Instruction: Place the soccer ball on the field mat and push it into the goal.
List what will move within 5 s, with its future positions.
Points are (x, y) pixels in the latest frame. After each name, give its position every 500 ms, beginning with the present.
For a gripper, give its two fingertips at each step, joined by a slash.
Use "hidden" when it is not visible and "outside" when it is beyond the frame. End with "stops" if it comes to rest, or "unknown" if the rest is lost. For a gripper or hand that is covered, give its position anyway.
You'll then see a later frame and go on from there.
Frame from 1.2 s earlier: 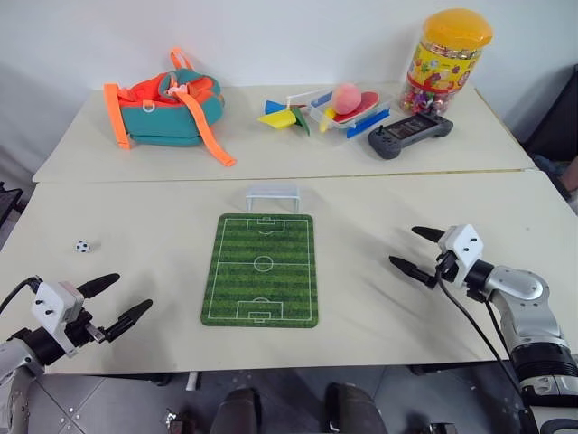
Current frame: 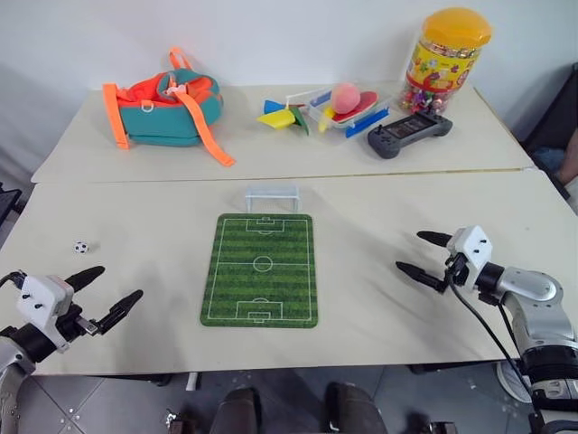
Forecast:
small black and white soccer ball: (81, 247) (81, 247) (81, 247) hidden hidden hidden (257, 308) (258, 308) (259, 307) (259, 304) (258, 288)
left gripper: (105, 269)/(143, 292) (81, 252)/(123, 261) (67, 241)/(108, 237) (112, 241)/(138, 242) (190, 252)/(201, 259) (242, 283)/(248, 295) (272, 302)/(275, 318) (271, 293)/(275, 321) (268, 291)/(272, 320) (265, 309)/(267, 317) (266, 299)/(266, 306)
right gripper: (416, 233)/(396, 263) (417, 237)/(400, 271) (421, 238)/(406, 275) (426, 237)/(411, 274) (427, 237)/(416, 278) (431, 265)/(420, 308) (434, 279)/(423, 323) (435, 276)/(424, 319) (433, 281)/(424, 325) (428, 284)/(418, 329) (425, 276)/(413, 318)

